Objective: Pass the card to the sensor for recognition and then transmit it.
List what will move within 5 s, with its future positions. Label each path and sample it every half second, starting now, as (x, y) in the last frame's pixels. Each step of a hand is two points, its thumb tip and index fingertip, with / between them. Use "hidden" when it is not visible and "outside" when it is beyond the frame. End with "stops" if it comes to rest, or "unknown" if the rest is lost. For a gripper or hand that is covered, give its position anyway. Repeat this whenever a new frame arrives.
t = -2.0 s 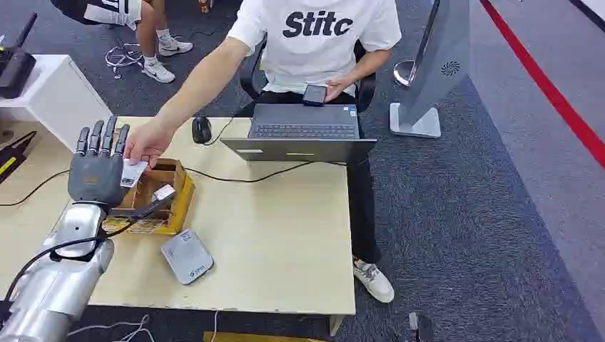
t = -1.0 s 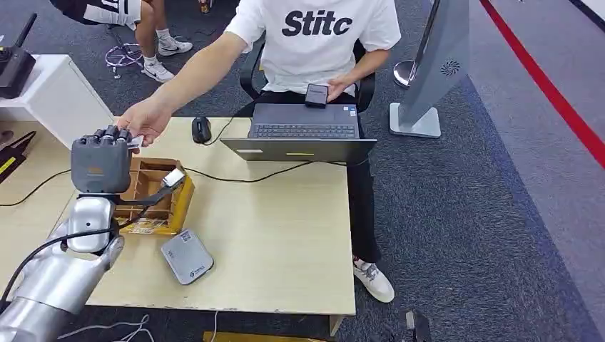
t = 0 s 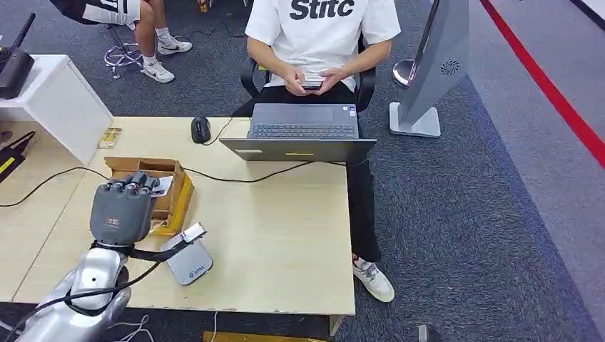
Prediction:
white ID card: (158, 187) (184, 242) (181, 245) (179, 243) (176, 222) (162, 169) (152, 158) (147, 153) (176, 94) (166, 126) (164, 137)
dark smartphone: (312, 83) (305, 88) (313, 89) (316, 89) (315, 92) (314, 102) (319, 105) (317, 105) stops
left robot hand: (151, 192)/(154, 181) (178, 248)/(185, 237) (187, 260)/(193, 253) (183, 254)/(189, 247) (170, 224)/(173, 214) (158, 174)/(161, 162) (148, 163)/(150, 150) (144, 159)/(145, 146) (144, 180)/(140, 130) (146, 208)/(146, 161) (148, 234)/(147, 189)
human hand on the left: (302, 78)/(304, 91) (300, 82)/(299, 95) (306, 78)/(304, 96) (306, 77)/(306, 95) (286, 77)/(285, 93) (197, 93)/(189, 96) (154, 152)/(144, 146) (150, 147)/(140, 143) (170, 90)/(158, 89) (169, 119)/(158, 121) (165, 129)/(156, 133)
human hand on the right: (320, 74)/(316, 93) (315, 77)/(311, 95) (323, 82)/(322, 95) (326, 83)/(324, 94) (325, 86)/(324, 96) (324, 98)/(325, 104) (331, 100)/(333, 106) (328, 100)/(331, 106) (327, 100)/(330, 106) (324, 101)/(328, 106) (321, 102)/(326, 107)

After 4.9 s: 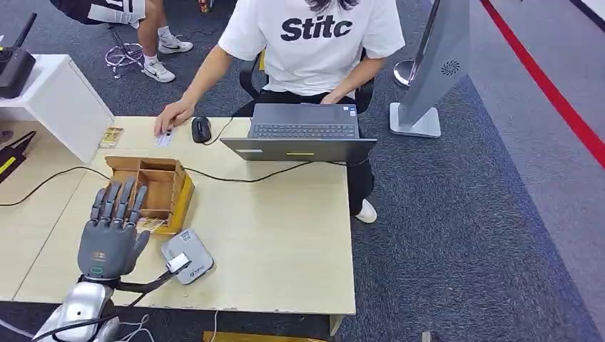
left robot hand: (147, 231)/(145, 186) (156, 244)/(158, 198) (151, 257)/(158, 213) (153, 249)/(159, 206) (153, 238)/(160, 199) (151, 232)/(157, 215) (149, 226)/(154, 211) (150, 214)/(155, 190) (153, 207)/(159, 175) (167, 223)/(177, 179) (165, 244)/(178, 199)
human hand on the left: (165, 129)/(156, 133) (164, 129)/(156, 133) (165, 128)/(156, 134) (177, 157)/(137, 162) (180, 166)/(133, 169) (180, 166)/(133, 168) (180, 167)/(133, 169) (180, 167)/(134, 169) (175, 163)/(132, 166) (152, 144)/(124, 158) (160, 166)/(124, 174)

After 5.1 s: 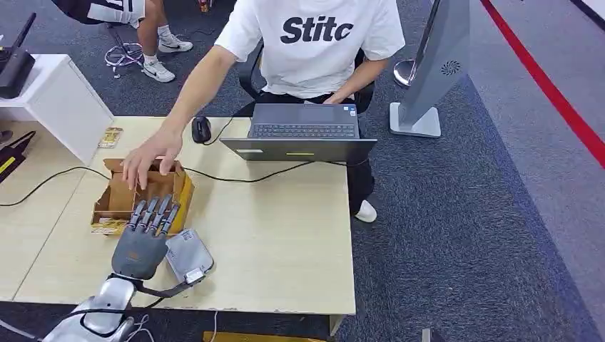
yellow patterned card: (147, 226) (148, 223) (148, 223) (148, 222) (148, 222) (147, 222) (145, 221) (141, 218) (132, 180) (126, 152) (127, 132)
left robot hand: (164, 248)/(178, 204) (152, 249)/(164, 209) (151, 242)/(161, 199) (151, 234)/(158, 190) (151, 229)/(158, 185) (149, 228)/(155, 192) (142, 227)/(147, 209) (138, 225)/(143, 214) (126, 187)/(130, 175) (118, 159)/(120, 147) (118, 141)/(116, 123)
human hand on the left: (164, 172)/(125, 179) (182, 168)/(126, 162) (183, 168)/(126, 160) (183, 168)/(127, 159) (183, 168)/(128, 159) (183, 168)/(128, 159) (183, 168)/(128, 159) (184, 168)/(128, 159) (185, 166)/(132, 157) (152, 153)/(122, 147) (128, 129)/(114, 127)
human hand on the right: (323, 102)/(327, 107) (320, 102)/(325, 107) (312, 99)/(319, 106) (304, 95)/(312, 105) (303, 97)/(310, 105) (310, 101)/(315, 106) (313, 101)/(317, 106) stops

